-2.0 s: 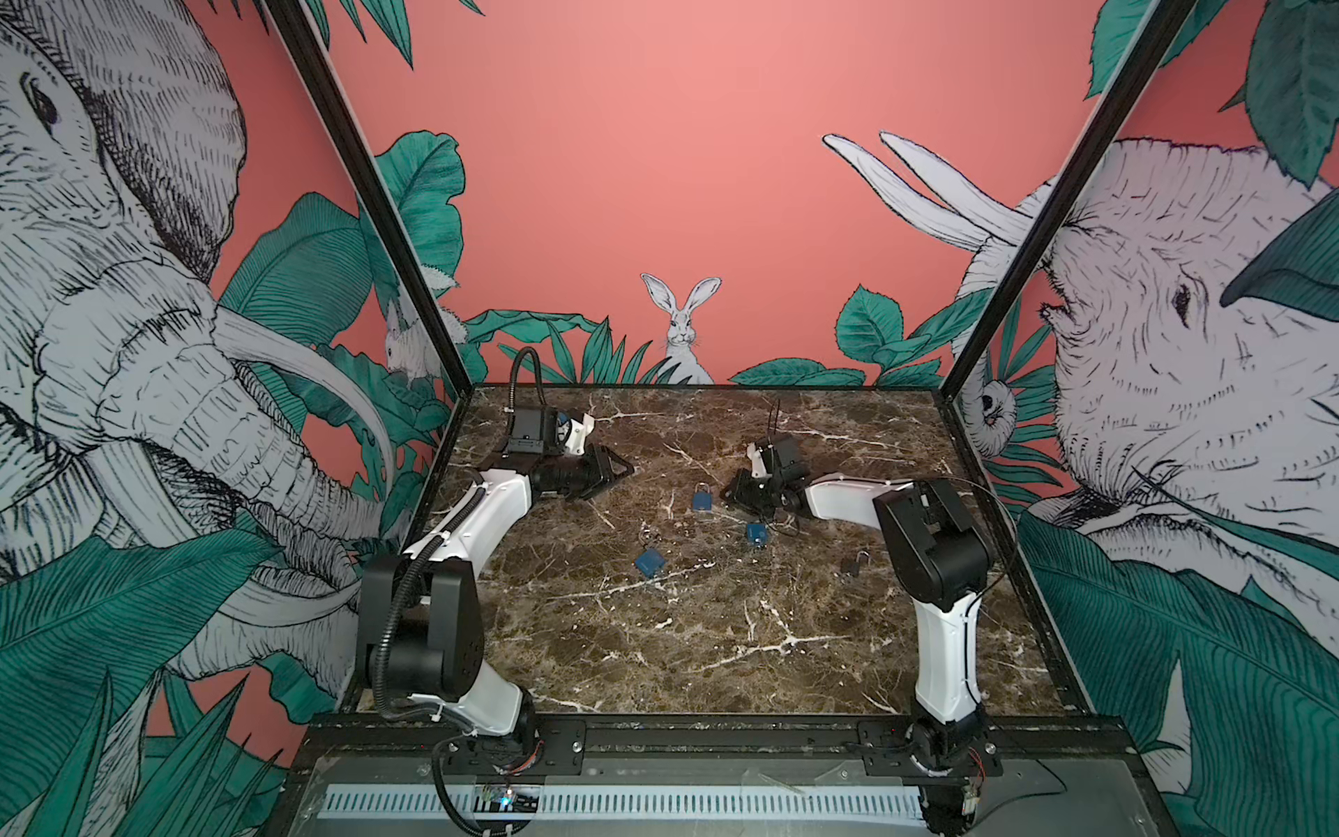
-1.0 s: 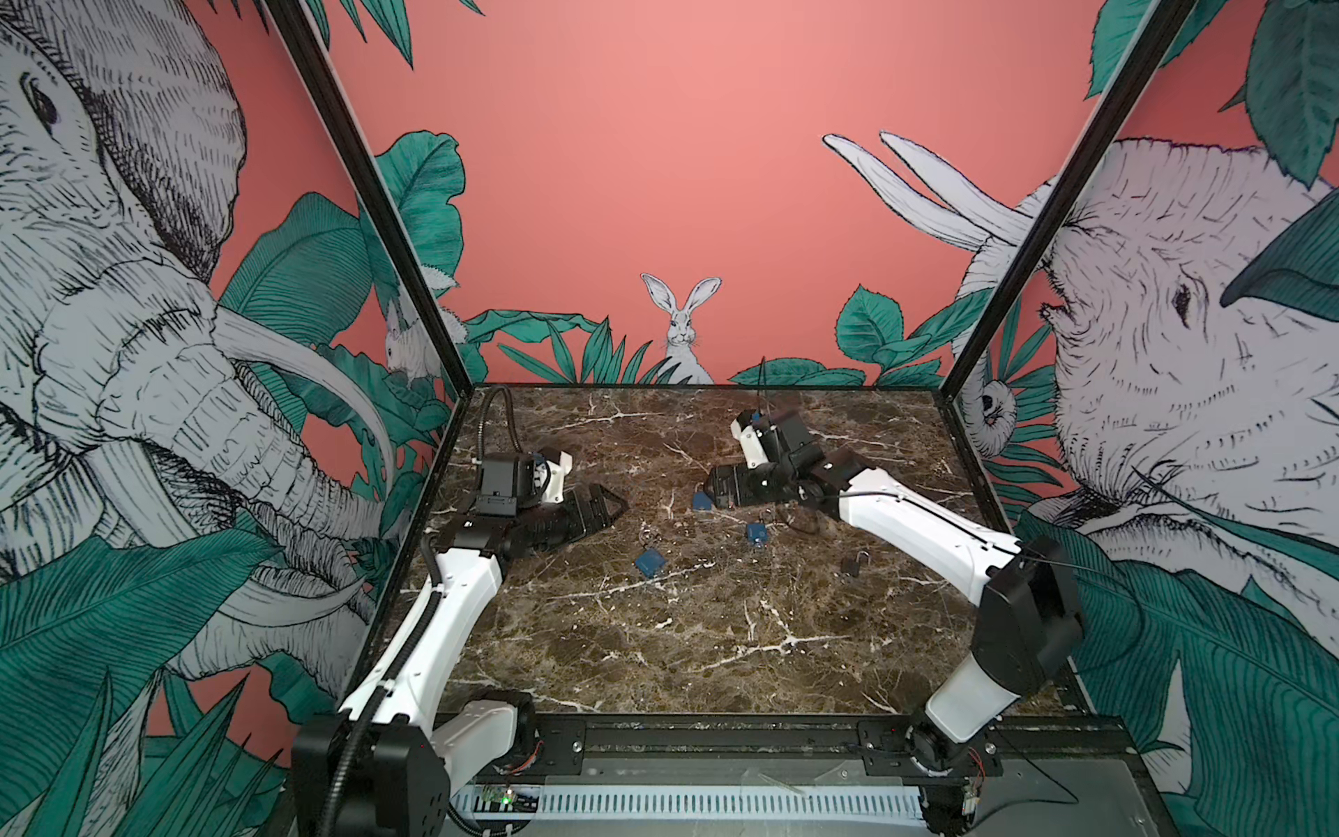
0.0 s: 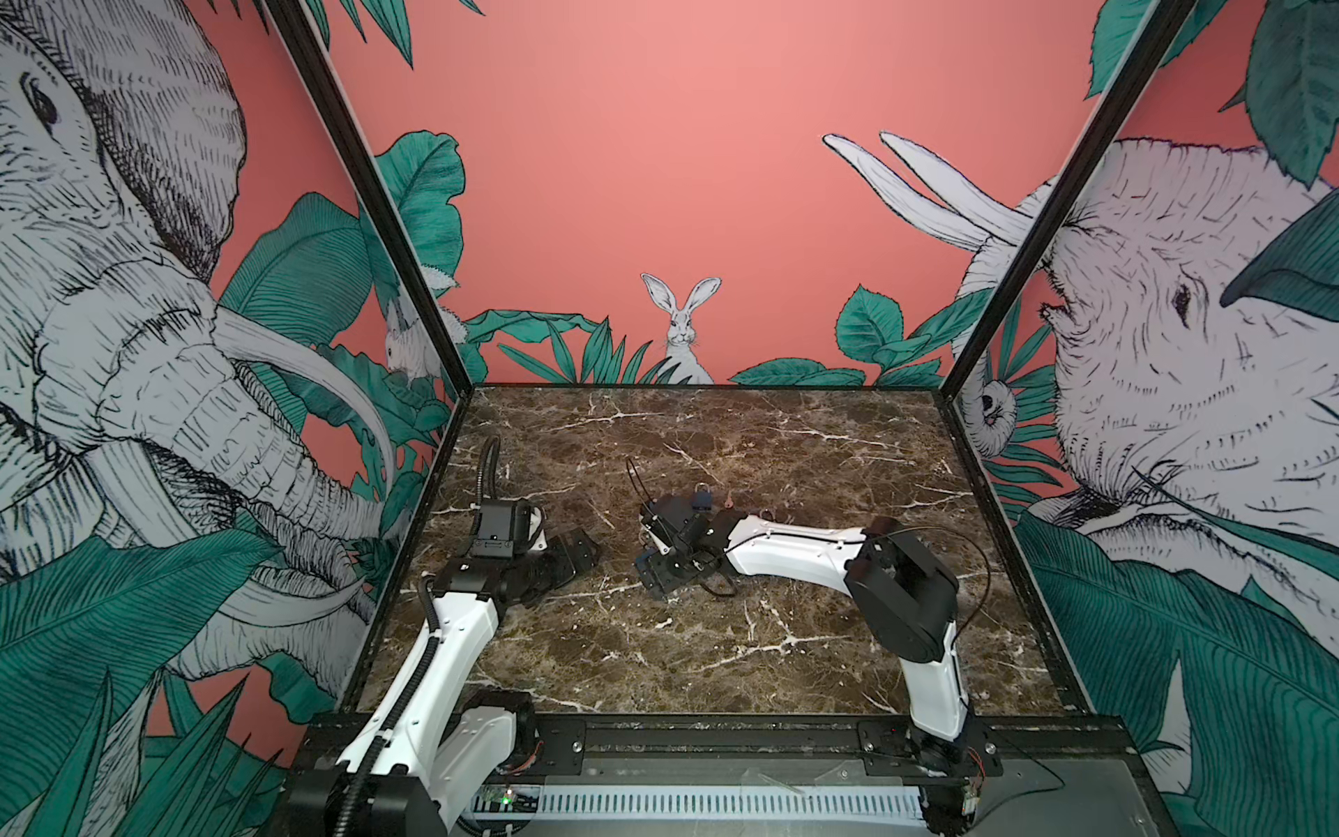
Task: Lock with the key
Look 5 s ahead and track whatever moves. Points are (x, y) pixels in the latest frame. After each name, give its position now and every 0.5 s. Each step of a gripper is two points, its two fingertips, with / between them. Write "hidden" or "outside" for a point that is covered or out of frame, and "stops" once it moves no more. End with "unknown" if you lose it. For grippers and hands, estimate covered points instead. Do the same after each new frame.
robot's left gripper: (558, 578)/(600, 551) (550, 579)/(593, 551) (548, 587)/(591, 558) (559, 586)/(598, 558) (582, 553)/(611, 528) (611, 534)/(636, 518) (623, 530)/(641, 522) stops
robot's right gripper: (645, 581)/(682, 559) (640, 577)/(669, 555) (639, 574)/(659, 558) (652, 578)/(666, 564) (651, 570)/(665, 554) (645, 576)/(657, 560) (642, 564)/(655, 550) stops

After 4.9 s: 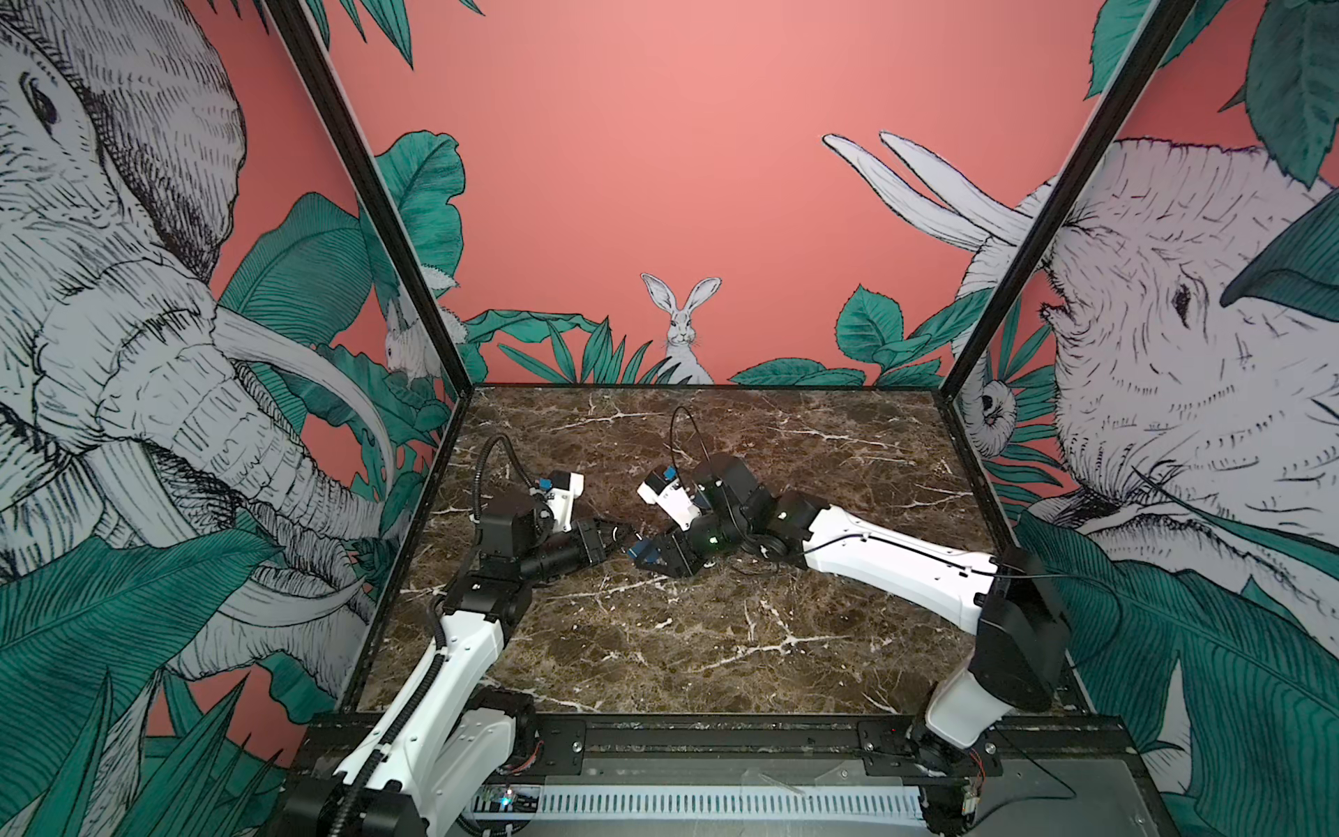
robot's right gripper: (637, 564)/(649, 552) (637, 564)/(650, 552) (641, 569)/(653, 558) (642, 570)/(654, 558) (641, 567)/(654, 555) (637, 567)/(654, 551) (657, 574)/(680, 552) (636, 576)/(661, 546) (631, 565)/(650, 544) (628, 568)/(642, 551) (627, 568)/(638, 554)

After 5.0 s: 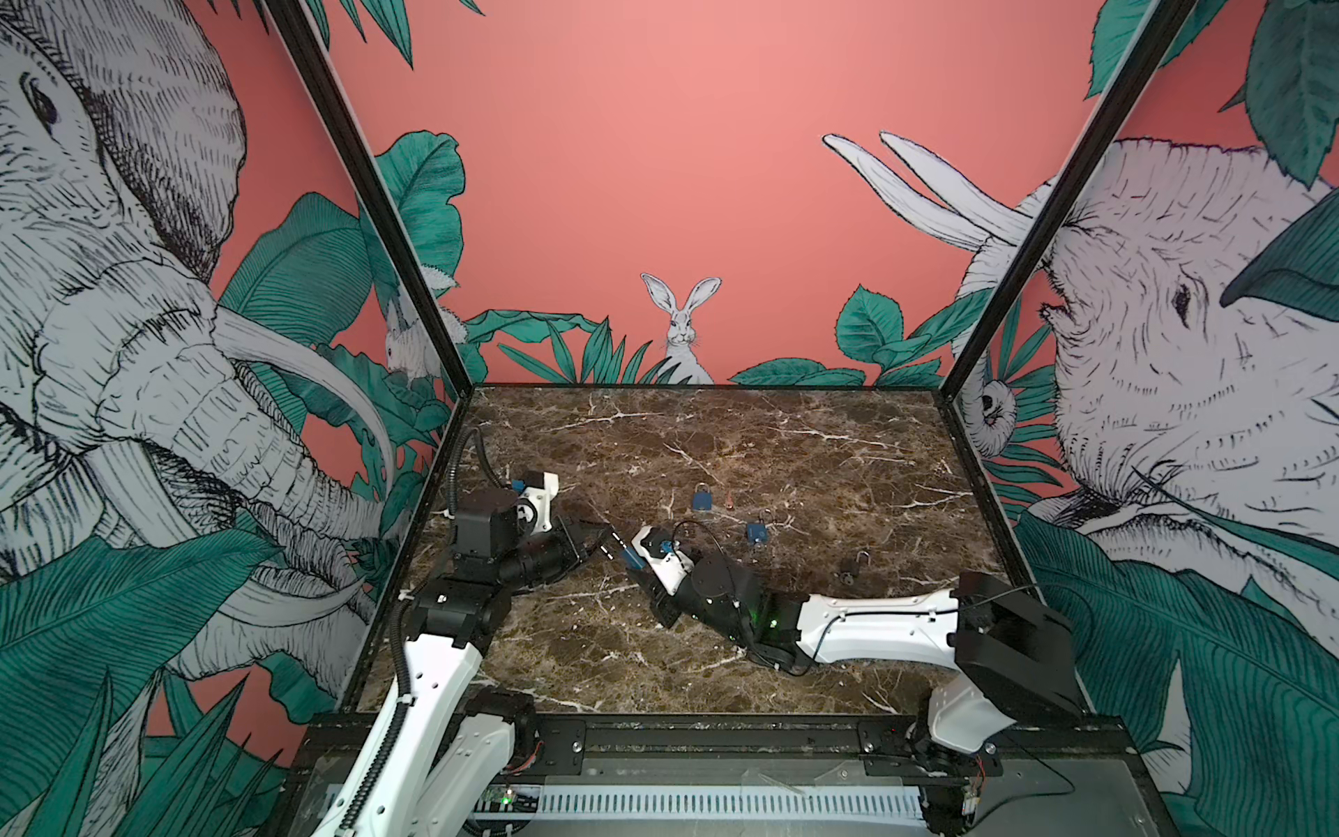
large blue padlock with key: (630, 557) (630, 557) (630, 557) (630, 555) (640, 543) (659, 535) (658, 527) (650, 519) (643, 508) (633, 499) (626, 493)
robot's left gripper: (611, 529)/(612, 528) (611, 529)/(612, 528) (611, 529)/(612, 529) (611, 529)/(612, 528) (619, 518)/(620, 518) (630, 515)/(631, 514) (631, 511)/(631, 511) (624, 505)/(624, 505) (619, 498)/(619, 498) (609, 492)/(610, 492) (605, 489)/(605, 489)
robot's right gripper: (627, 568)/(638, 555) (628, 570)/(640, 556) (629, 569)/(647, 548) (631, 564)/(641, 552) (645, 552)/(650, 546) (669, 534)/(672, 534) (668, 527)/(671, 528) (657, 517)/(659, 519) (650, 507)/(653, 509) (638, 498)/(640, 500) (633, 494)/(635, 496)

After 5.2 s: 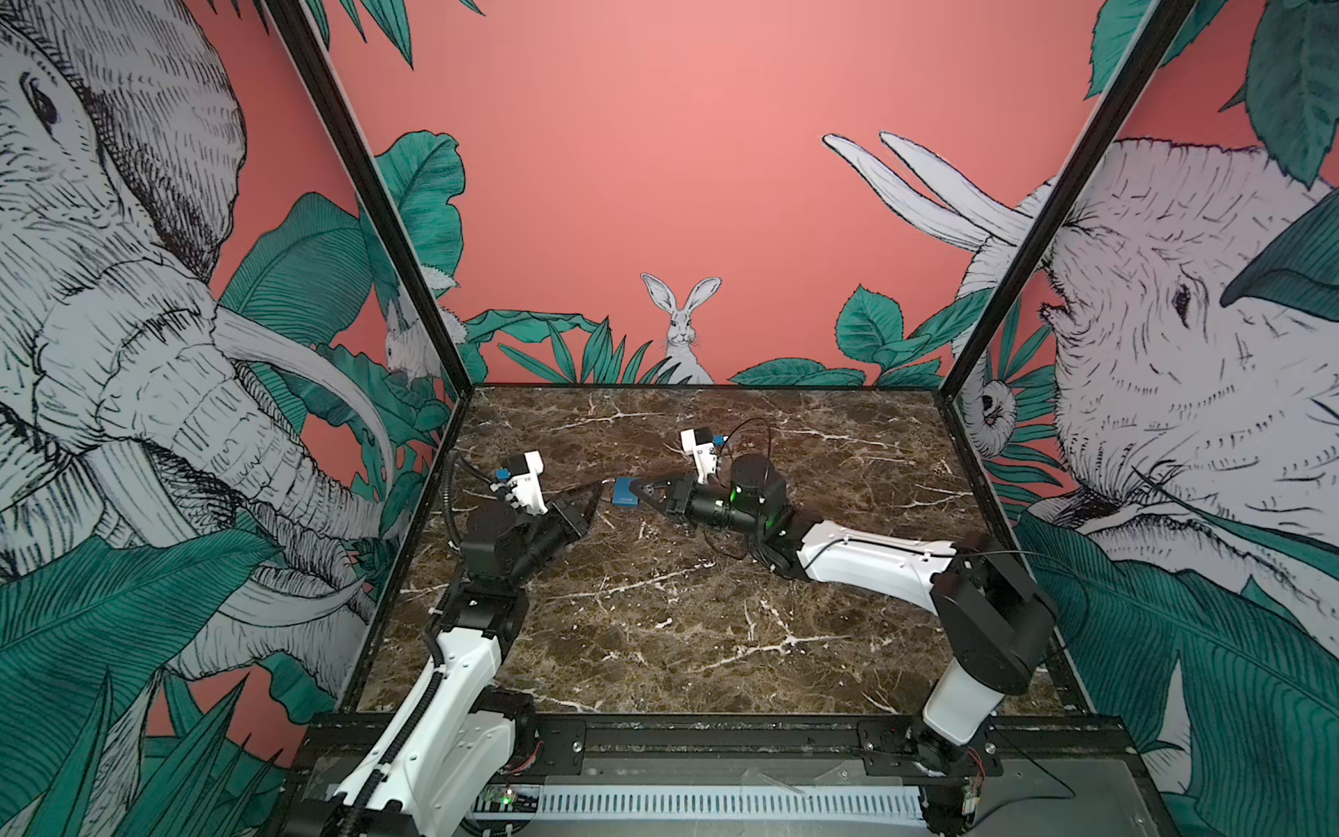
large blue padlock with key: (623, 492) (625, 495) (623, 498) (620, 503) (620, 508) (628, 512) (639, 515) (646, 517) stops
robot's left gripper: (606, 487)/(607, 487) (606, 489)/(607, 489) (609, 495)/(611, 494) (609, 491)/(612, 489) (613, 487)/(614, 486) (623, 495)/(623, 494) (631, 503)/(632, 503) (634, 503)/(634, 503) (636, 507)/(639, 505) (642, 501)/(642, 501) (648, 500)/(648, 500)
robot's right gripper: (628, 490)/(630, 492) (628, 491)/(630, 494) (630, 498)/(633, 500) (621, 509)/(623, 511) (616, 518)/(618, 520) (631, 522)/(633, 524) (645, 527)/(648, 529) (651, 525)/(653, 527) stops

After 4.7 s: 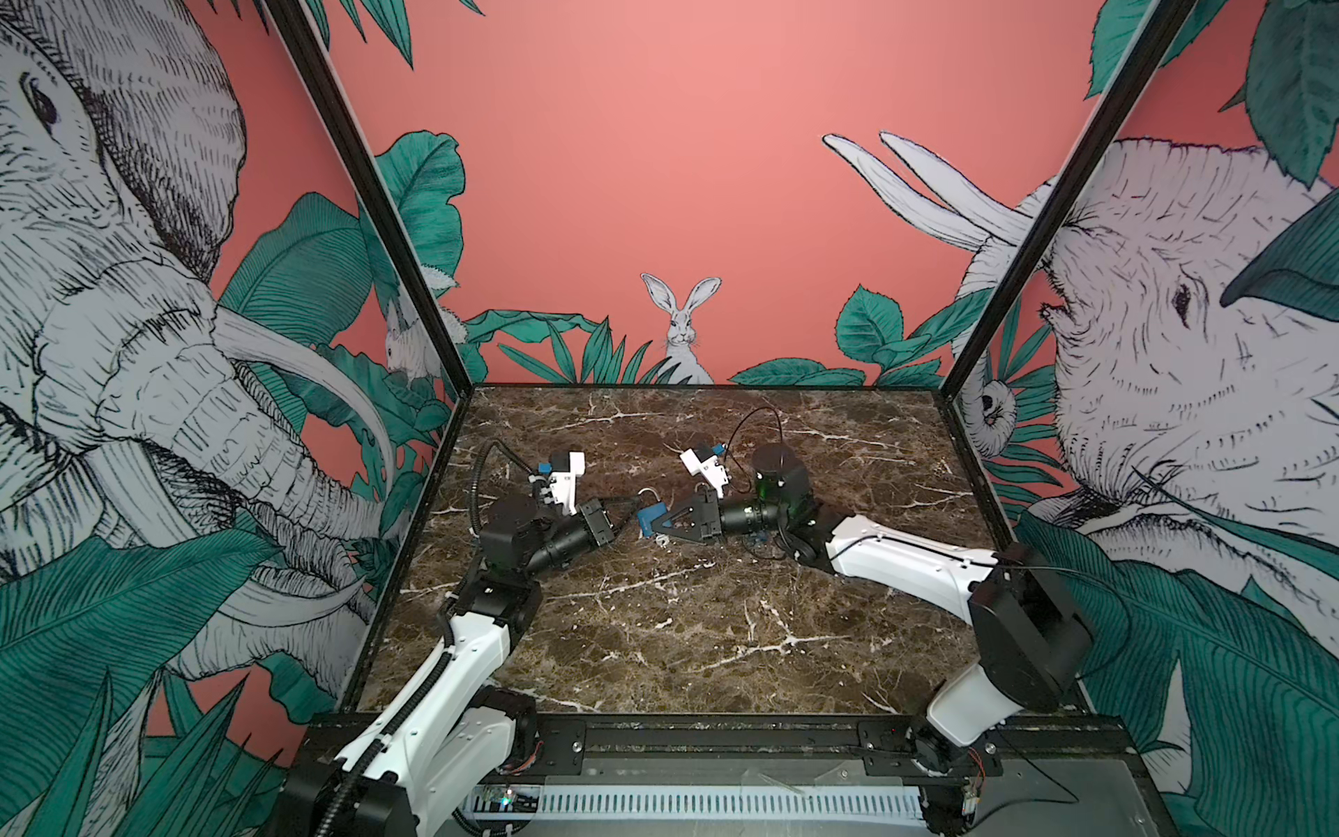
large blue padlock with key: (653, 515) (659, 513) (657, 506) (655, 503) (654, 501) (653, 499) (651, 496) (648, 496) (640, 483) (627, 486) (612, 503)
robot's left gripper: (643, 501)/(644, 501) (650, 498)/(650, 498) (644, 491)/(644, 491) (642, 490)/(643, 490) (639, 487)/(639, 487) (638, 484)/(638, 484) (636, 483)/(637, 483) (637, 488)/(637, 487) (627, 470)/(627, 469) (622, 467)/(622, 467) (611, 491)/(612, 491)
robot's right gripper: (652, 526)/(654, 527) (660, 516)/(664, 521) (672, 518)/(679, 526) (674, 509)/(679, 517) (664, 517)/(668, 523) (660, 517)/(662, 520) (657, 513)/(658, 514) (665, 519)/(665, 520) (688, 535)/(688, 536) (711, 541)/(712, 542) (703, 542)/(705, 543)

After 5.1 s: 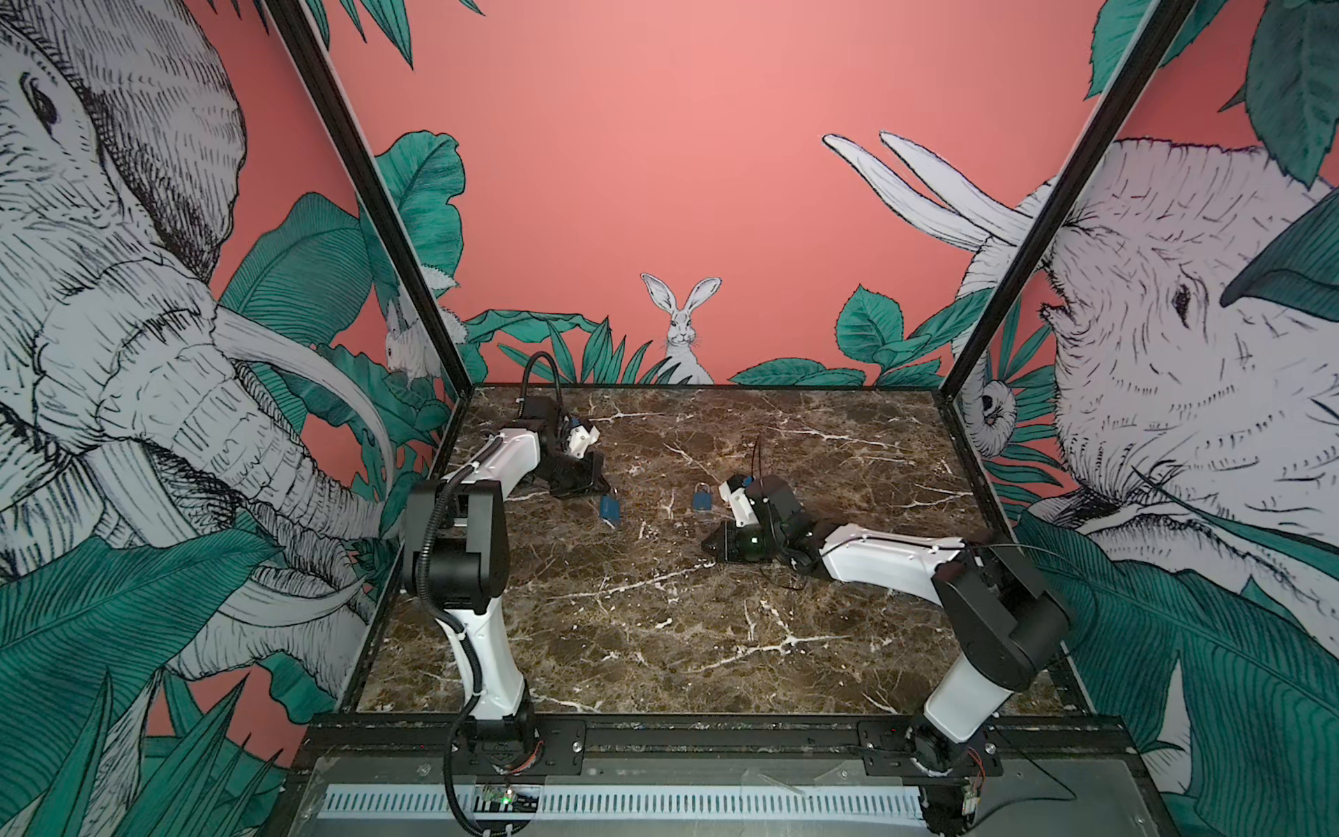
robot's left gripper: (610, 490)/(610, 490) (614, 483)/(614, 483) (610, 479)/(615, 478) (597, 486)/(608, 482) (581, 482)/(594, 476) (565, 490)/(581, 482) (553, 509)/(573, 499) (547, 550)/(585, 528) (552, 585)/(591, 564) (555, 597)/(593, 574) (540, 593)/(580, 566)
robot's right gripper: (702, 547)/(703, 547) (690, 550)/(691, 550) (678, 531)/(680, 531) (650, 509)/(652, 509) (632, 501)/(633, 502) (626, 509)/(629, 510) (624, 509)/(645, 514) (644, 502)/(690, 502) (742, 529)/(794, 520) (753, 551)/(799, 538) (739, 545)/(774, 537)

